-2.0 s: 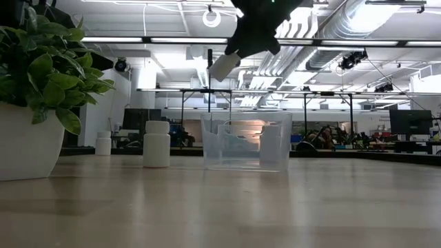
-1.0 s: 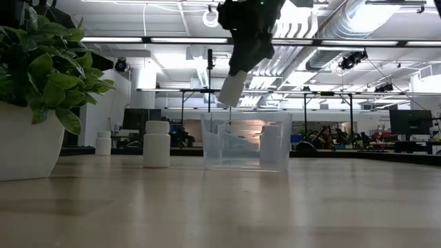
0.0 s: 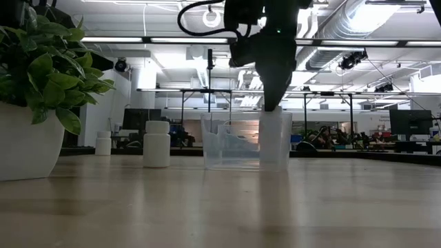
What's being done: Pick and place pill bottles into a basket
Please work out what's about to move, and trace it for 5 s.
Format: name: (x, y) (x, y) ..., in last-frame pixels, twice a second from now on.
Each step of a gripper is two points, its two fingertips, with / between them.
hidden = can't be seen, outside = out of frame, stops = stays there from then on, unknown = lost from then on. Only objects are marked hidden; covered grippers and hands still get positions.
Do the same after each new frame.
white pill bottle: (271, 126) (266, 128) (265, 129) (267, 135) (269, 142) (272, 144) stops
robot's right gripper: (268, 112)/(269, 113) (260, 115)/(261, 115) (262, 116)/(263, 116) (259, 119)/(259, 120) (267, 127)/(266, 128) (271, 129)/(269, 129) (271, 127)/(269, 127) (249, 95)/(248, 100) (251, 73)/(246, 83) (281, 39)/(274, 62) outside/(318, 23)

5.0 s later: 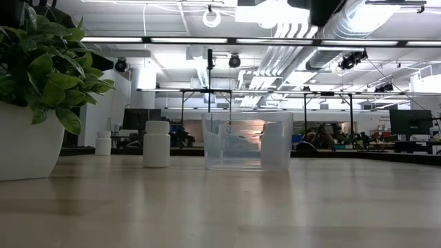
robot's right gripper: outside/(318, 23) outside outside outside outside outside outside outside outside (425, 62)/(373, 87) (294, 39)/(287, 53)

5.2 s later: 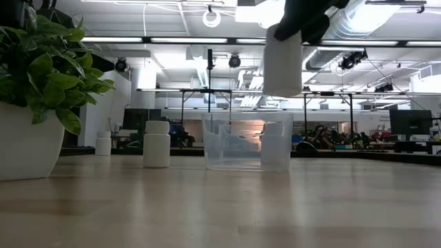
white pill bottle: (283, 61) (261, 76) (260, 91) (263, 106) (266, 116) (271, 124) (273, 130) (274, 133) (277, 140) (278, 142) (278, 145)
robot's right gripper: (277, 39)/(275, 52) (255, 59)/(257, 68) (247, 75)/(253, 81) (255, 89)/(260, 92) (255, 104)/(260, 107) (262, 114)/(267, 117) (263, 116)/(268, 118) (261, 117)/(266, 119) (265, 121)/(271, 123) (265, 121)/(272, 124) (263, 119)/(271, 123)

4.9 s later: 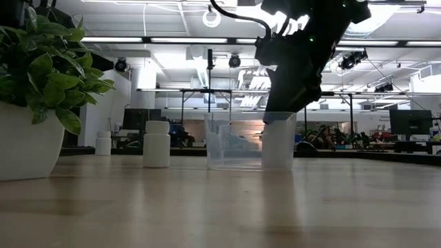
robot's left gripper: (113, 66)/(112, 64) (113, 66)/(112, 64) (113, 66)/(112, 64) (113, 66)/(112, 64) (113, 67)/(112, 64) (113, 67)/(113, 65) (114, 54)/(112, 50) (119, 13)/outside outside (184, 12)/outside (184, 33)/(193, 19)
robot's right gripper: (264, 121)/(273, 124) (221, 57)/(229, 69) outside (310, 15)/(310, 15) (340, 42)/(340, 42) (344, 63)/(344, 63) stops

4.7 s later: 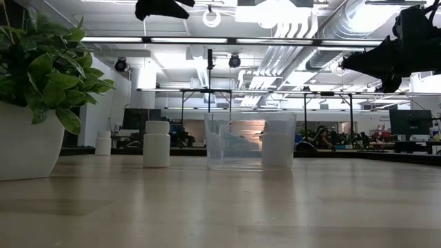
white pill bottle: (156, 144) (156, 144) (156, 144) (156, 144) (156, 144) (156, 144) (156, 144) (157, 144) (169, 126) (203, 90) (226, 84)
robot's left gripper: (189, 17)/(196, 3) (183, 40)/(193, 27) (178, 85)/(186, 72) (164, 120)/(170, 118) (161, 130)/(164, 131) (160, 139)/(162, 142) (161, 138)/(161, 142) (162, 138)/(162, 141) (170, 126)/(168, 127) (210, 78)/(212, 76) (243, 68)/(247, 61)

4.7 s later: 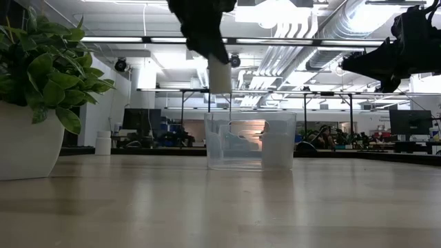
white pill bottle: (220, 73) (229, 91) (239, 109) (244, 125) (244, 137) (246, 141) (248, 145) stops
robot's left gripper: (225, 68)/(229, 63) (245, 83)/(250, 78) (250, 112)/(254, 109) (252, 118)/(255, 115) (249, 128)/(253, 127) (248, 128)/(253, 127) (235, 92)/(239, 91) (201, 80)/(200, 73) (151, 29)/(144, 0) outside outside

